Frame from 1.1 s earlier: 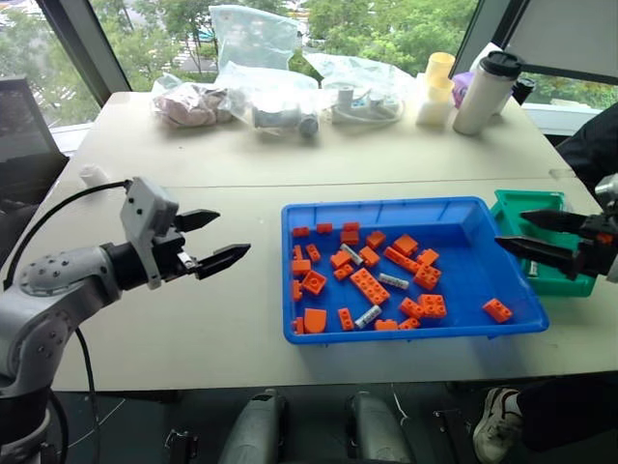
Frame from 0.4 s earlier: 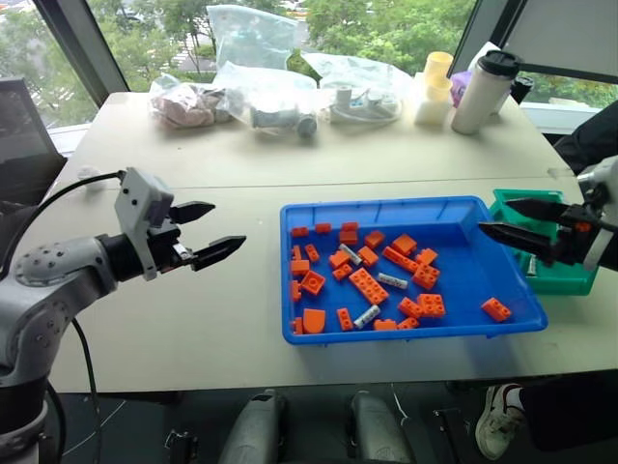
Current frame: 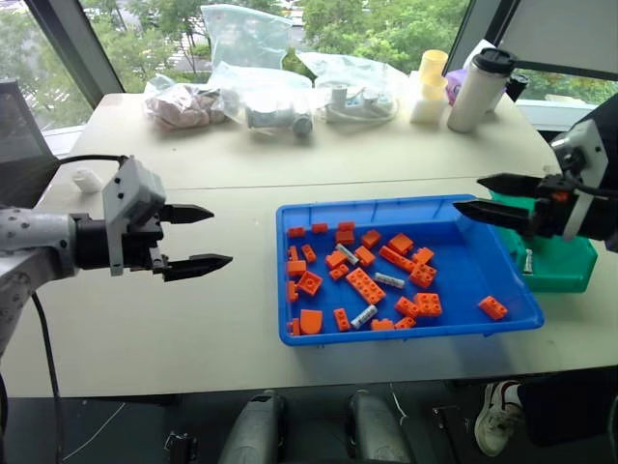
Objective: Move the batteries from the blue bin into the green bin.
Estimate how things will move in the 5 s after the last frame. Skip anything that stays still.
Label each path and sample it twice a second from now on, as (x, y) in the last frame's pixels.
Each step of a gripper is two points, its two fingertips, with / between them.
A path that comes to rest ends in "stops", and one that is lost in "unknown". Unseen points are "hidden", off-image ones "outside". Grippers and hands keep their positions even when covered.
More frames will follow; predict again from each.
white AA battery: (347, 254) (344, 253) (342, 252) (340, 253) (337, 253) (380, 218) (526, 154) (538, 189) hidden hidden (517, 234)
left gripper: (214, 215)/(233, 258) (238, 217)/(253, 264) (238, 223)/(258, 269) (242, 221)/(261, 265) (246, 218)/(266, 261) (256, 209)/(276, 253) (290, 182)/(310, 227) (295, 183)/(315, 228) (284, 211)/(295, 261) (279, 226)/(286, 279) (279, 233)/(288, 288)
right gripper: (476, 181)/(452, 204) (360, 228)/(351, 263) (348, 232)/(334, 263) (346, 238)/(336, 260) (344, 245)/(338, 257) (384, 217)/(380, 224) (527, 159)/(520, 165) (524, 197)/(515, 207) (441, 218)/(431, 254) (379, 256)/(387, 302) (345, 282)/(363, 322)

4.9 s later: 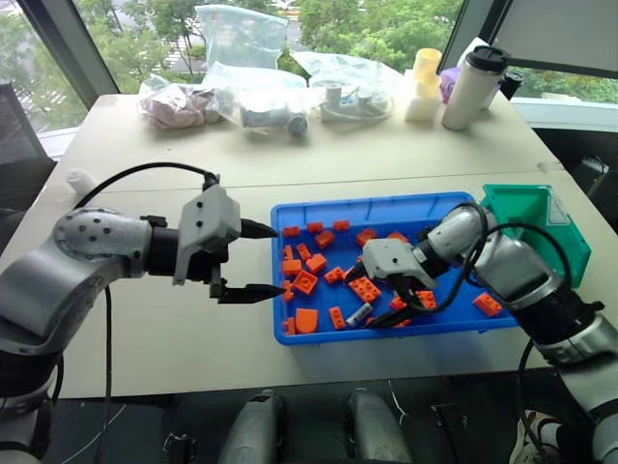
white AA battery: (359, 314) (352, 304) (351, 303) (466, 226) (522, 195) hidden hidden hidden hidden hidden hidden
white AA battery: hidden hidden hidden (389, 277) (386, 277) (386, 277) (386, 277) (386, 277) (388, 270) (478, 198) (544, 215)
left gripper: (279, 234)/(287, 290) (281, 227)/(291, 281) (282, 224)/(292, 279) (308, 199)/(325, 245) (317, 197)/(334, 239) (304, 212)/(315, 261) (295, 224)/(300, 277) (296, 223)/(304, 275) (294, 224)/(303, 276) (325, 194)/(339, 242) (347, 178)/(361, 225)
right gripper: (344, 278)/(366, 326) (348, 298)/(350, 308) (348, 296)/(350, 306) (467, 224)/(461, 230) (505, 204)/(494, 215) (454, 227)/(440, 252) (405, 255)/(392, 292) (394, 263)/(389, 288) (394, 265)/(390, 276) (482, 200)/(475, 207) (561, 196)/(536, 199)

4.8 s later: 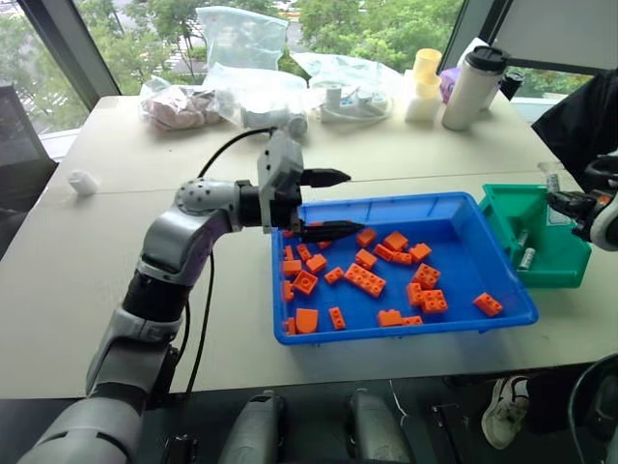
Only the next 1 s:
white AA battery: (553, 186) (531, 260) (532, 263)
left gripper: (351, 178)/(365, 226) (341, 179)/(355, 224) (262, 202)/(285, 242)
right gripper: (555, 192)/(547, 197) (570, 201)/(519, 202) (555, 218)/(519, 234)

